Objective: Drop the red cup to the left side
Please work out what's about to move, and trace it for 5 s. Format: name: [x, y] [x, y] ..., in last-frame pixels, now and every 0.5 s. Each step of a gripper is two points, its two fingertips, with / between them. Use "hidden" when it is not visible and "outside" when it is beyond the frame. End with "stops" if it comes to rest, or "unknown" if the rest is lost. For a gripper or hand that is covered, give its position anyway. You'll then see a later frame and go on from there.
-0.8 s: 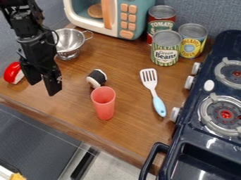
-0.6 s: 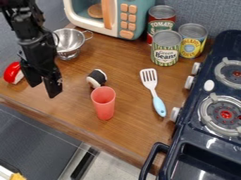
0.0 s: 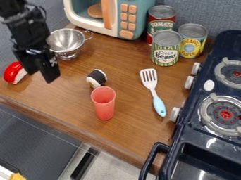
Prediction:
red plastic cup: [104, 103] [104, 103] [104, 103] [104, 103] [103, 102] [102, 101] [90, 97] [76, 92] [67, 90] [68, 93] [69, 96]
black robot gripper: [32, 73]/[52, 80] [58, 65]/[81, 76] [70, 72]/[92, 84] [81, 79]/[103, 91] [85, 85]/[106, 96] [78, 87]/[97, 96] [64, 85]/[82, 92] [50, 81]/[65, 87] [42, 79]/[57, 85] [44, 79]/[61, 87] [46, 79]/[65, 90]

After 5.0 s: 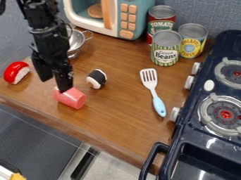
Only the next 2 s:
black robot gripper: [46, 79]/[65, 90] [46, 78]/[68, 90] [47, 71]/[71, 84] stops

